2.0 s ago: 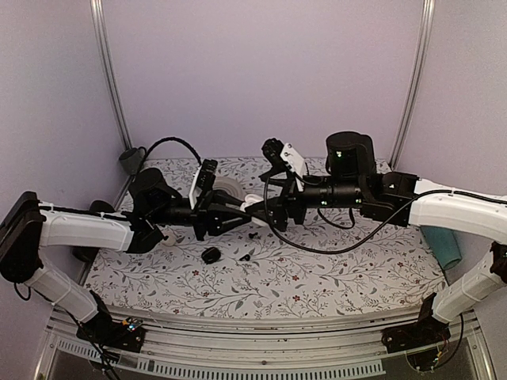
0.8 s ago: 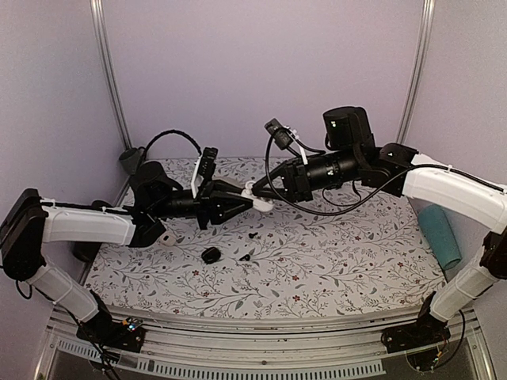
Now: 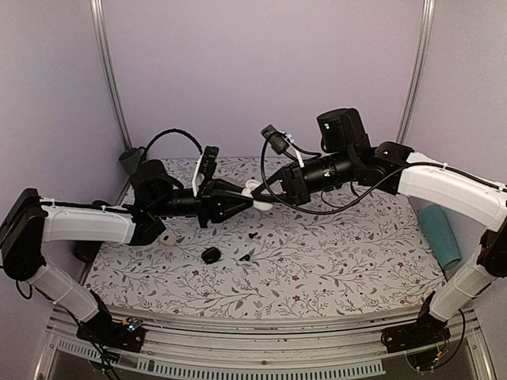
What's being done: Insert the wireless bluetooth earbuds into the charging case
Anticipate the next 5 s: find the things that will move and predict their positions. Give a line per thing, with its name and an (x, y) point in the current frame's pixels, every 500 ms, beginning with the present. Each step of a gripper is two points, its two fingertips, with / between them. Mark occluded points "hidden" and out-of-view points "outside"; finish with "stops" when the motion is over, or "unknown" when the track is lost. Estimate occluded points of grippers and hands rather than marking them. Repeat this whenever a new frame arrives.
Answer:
white charging case: (257, 196) (258, 196) (258, 195) (258, 193) (263, 197) (267, 212) (268, 216) stops
white earbud: hidden hidden hidden (266, 197) (269, 200) (271, 214) (272, 218) (272, 218) (272, 218) (272, 218) (275, 215)
robot's left gripper: (252, 195)/(252, 200) (254, 198)/(254, 204) (253, 195)/(253, 201) (252, 193)/(252, 199) (256, 196)/(257, 201) (263, 214)/(265, 216) (262, 217)/(264, 219) stops
robot's right gripper: (254, 196)/(254, 196) (253, 201)/(253, 200) (255, 196)/(257, 194) (262, 184)/(264, 184) (261, 189)/(265, 188) (269, 206)/(275, 206) (278, 213)/(285, 215) (271, 210)/(277, 212) (273, 215)/(279, 217) (272, 214)/(273, 215) (274, 210)/(274, 210)

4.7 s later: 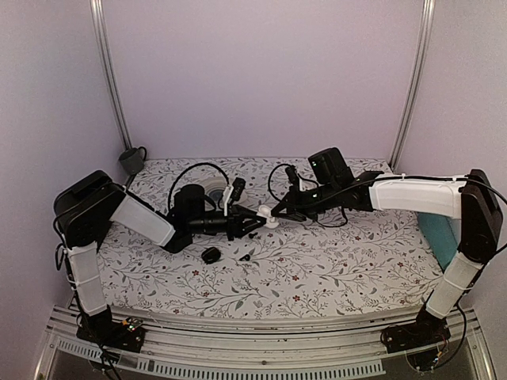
white charging case: (268, 217) (260, 218) (249, 207) (244, 204) (244, 214) (245, 224) (244, 228) (244, 226) (246, 227) stops
white earbud: (272, 218) (282, 209) (297, 202) (300, 212) (297, 229) (294, 246) (292, 255) hidden hidden hidden hidden
robot's left gripper: (263, 218)/(265, 221) (260, 215)/(261, 220) (239, 198)/(241, 207) (241, 202)/(242, 212) (239, 212)/(239, 222) (238, 218)/(239, 228) (238, 224)/(238, 233) (238, 223)/(237, 233) (242, 224)/(241, 234) stops
robot's right gripper: (272, 214)/(273, 214) (277, 202)/(277, 202) (303, 197)/(303, 197) (299, 197)/(299, 197) (294, 233)/(294, 233) (291, 237)/(291, 237) (292, 250)/(299, 250) (274, 236)/(286, 218) (265, 235)/(279, 207) (259, 240)/(273, 209) (258, 234)/(272, 203)

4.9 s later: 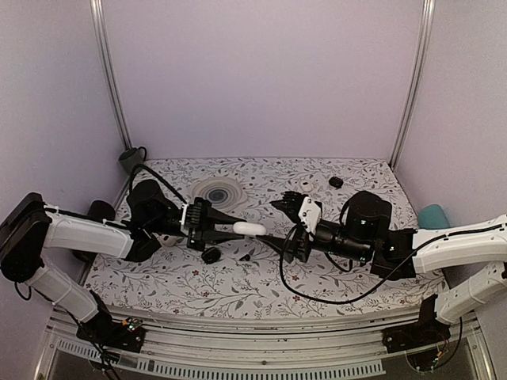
white charging case: (250, 229) (250, 226) (251, 229) (251, 231) (250, 233) (249, 233) (249, 232) (249, 230) (256, 220) (265, 206) (273, 192)
robot's left gripper: (245, 227)/(244, 236) (245, 224)/(244, 234) (246, 230)/(244, 240) (246, 232)/(244, 242) (245, 234)/(243, 244) (244, 234)/(242, 244) (244, 234)/(242, 244) (245, 233)/(243, 243) (247, 212)/(245, 239) (245, 203)/(246, 218) (243, 200)/(244, 209)
robot's right gripper: (257, 235)/(271, 204) (259, 229)/(275, 199) (259, 225)/(273, 197) (258, 227)/(262, 216) (254, 228)/(255, 224) (252, 231)/(253, 225) (250, 232)/(251, 225) (251, 229)/(252, 225) (256, 227)/(257, 222) (271, 204)/(273, 200) (279, 190)/(283, 186)

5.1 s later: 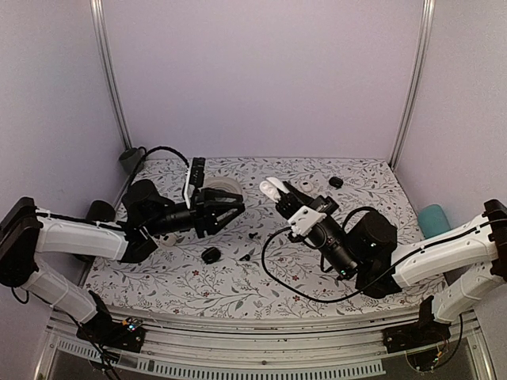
white charging case: (273, 189) (274, 186) (274, 187) (271, 195) (268, 203) (264, 210) (260, 213) (257, 215) (256, 214) (253, 214) (245, 214)
robot's left gripper: (242, 199)/(244, 208) (247, 194)/(249, 208) (251, 189)/(252, 208) (253, 189)/(253, 209) (254, 193)/(252, 213) (257, 201)/(254, 220) (256, 210)/(253, 225) (256, 215)/(253, 227) (256, 216)/(253, 228) (254, 218)/(251, 228) (246, 219)/(246, 228)
robot's right gripper: (279, 189)/(283, 185) (280, 185)/(284, 181) (280, 185)/(284, 181) (277, 193)/(280, 189) (271, 203)/(274, 199) (267, 207)/(270, 202) (262, 211)/(264, 206) (260, 210)/(262, 205) (259, 208)/(261, 203) (257, 209)/(260, 197) (252, 208)/(261, 184)

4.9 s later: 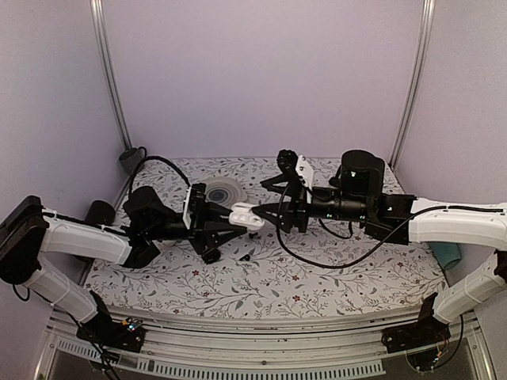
white charging case: (246, 216) (239, 199) (226, 191) (221, 188) (220, 188) (217, 186) (216, 186) stops
white earbud: (292, 256) (292, 256) (292, 256) (292, 257) (286, 258) (279, 267) hidden hidden hidden hidden hidden
robot's left gripper: (247, 220)/(246, 229) (238, 204)/(241, 211) (226, 196)/(228, 203) (221, 192)/(224, 199) (220, 192)/(223, 199) (217, 190)/(220, 197) stops
robot's right gripper: (253, 209)/(262, 185) (253, 195)/(264, 183) (289, 225)/(299, 224) (286, 261)/(300, 260) (278, 261)/(293, 261) (273, 270)/(290, 271) (271, 276)/(288, 276) (267, 265)/(279, 265) (262, 272)/(273, 271) (264, 276)/(275, 275) (269, 274)/(280, 274)

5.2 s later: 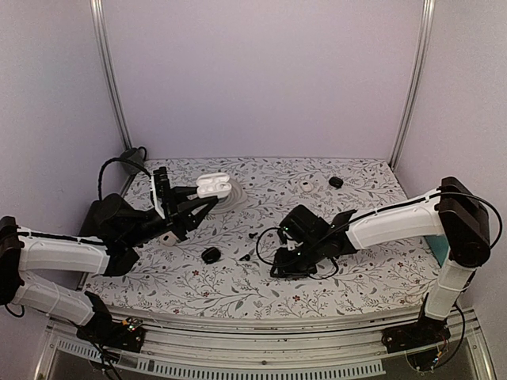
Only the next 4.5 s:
white charging case: (213, 185) (214, 186) (215, 187) (215, 187) (216, 189) (219, 194) (230, 206) (237, 213) (241, 217) (242, 218)
white earbud: hidden hidden hidden hidden hidden (272, 215) (236, 201) (227, 203) (229, 210) (232, 213)
robot's left gripper: (213, 190)/(216, 197) (214, 190)/(217, 198) (214, 190)/(217, 198) (214, 190)/(217, 198) (214, 191)/(217, 198) (219, 199)/(220, 206) (232, 210)/(229, 217) (238, 217)/(234, 224) (240, 222)/(236, 229) (241, 222)/(237, 229)
robot's right gripper: (272, 274)/(283, 274) (274, 273)/(284, 274) (281, 276)/(290, 277) (285, 275)/(291, 275) (288, 271)/(289, 271) (275, 207)/(276, 207) (241, 195)/(241, 194) (228, 208)/(228, 207) (233, 207)/(233, 206) (237, 213)/(237, 212)

